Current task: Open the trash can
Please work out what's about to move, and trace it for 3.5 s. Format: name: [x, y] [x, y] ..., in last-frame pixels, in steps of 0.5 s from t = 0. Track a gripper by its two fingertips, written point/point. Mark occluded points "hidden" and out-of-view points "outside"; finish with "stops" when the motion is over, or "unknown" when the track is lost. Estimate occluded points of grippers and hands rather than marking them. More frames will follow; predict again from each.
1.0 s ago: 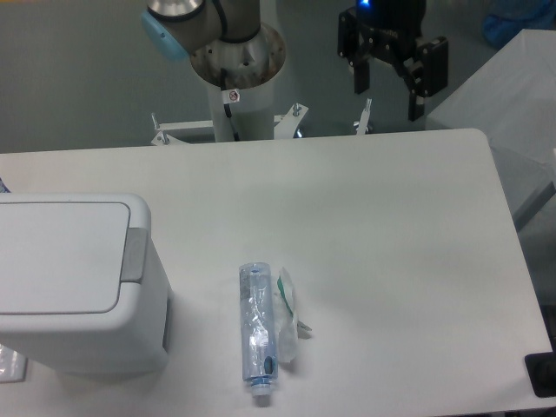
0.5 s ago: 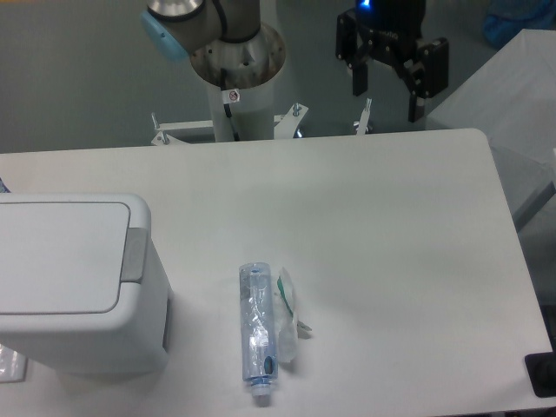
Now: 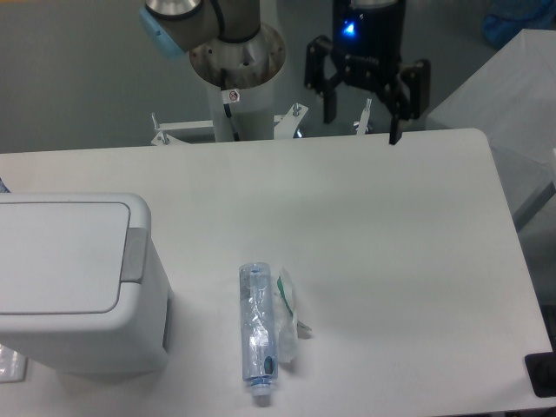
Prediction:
white trash can lid: [59, 257] [59, 257] [59, 257] [59, 257] [59, 257] [45, 237] [19, 201] [2, 176]
gripper: [397, 136]/[335, 118] [346, 173]/[275, 170] [285, 196]/[215, 199] [230, 237]/[159, 242] [211, 247]/[141, 252] [209, 254]/[139, 259] stops

